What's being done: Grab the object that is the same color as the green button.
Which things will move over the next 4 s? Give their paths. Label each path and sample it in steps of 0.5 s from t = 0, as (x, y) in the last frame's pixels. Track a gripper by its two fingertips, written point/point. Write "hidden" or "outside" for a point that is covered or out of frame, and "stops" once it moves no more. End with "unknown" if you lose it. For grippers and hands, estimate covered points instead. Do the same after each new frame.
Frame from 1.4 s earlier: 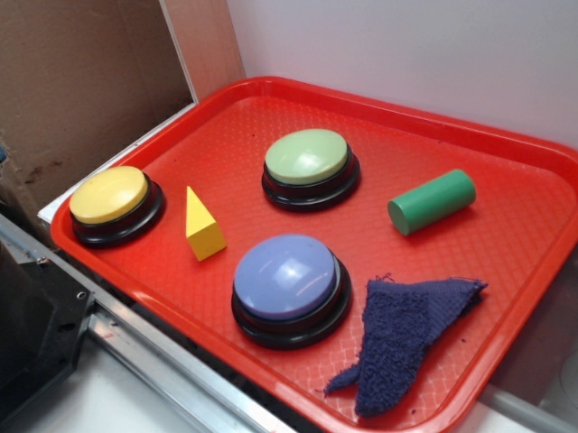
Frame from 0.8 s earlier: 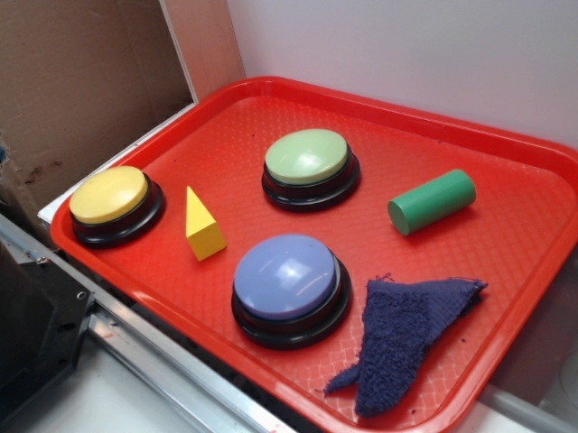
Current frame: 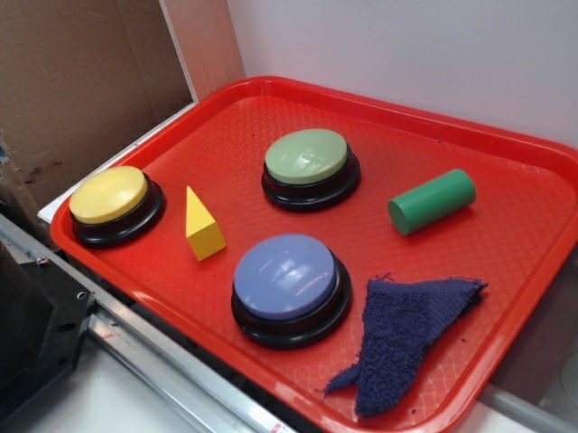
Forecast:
green cylinder: (432, 202) (432, 202) (432, 202) (432, 202) (432, 202) (432, 202) (428, 192) (428, 145) (433, 49)
robot's right gripper: outside outside/(420, 1) outside/(420, 24) (357, 11)/(425, 37) (389, 134)/(431, 171) (416, 186)/(454, 227) (391, 197)/(422, 233) (392, 170)/(425, 202) (397, 4)/(457, 20)

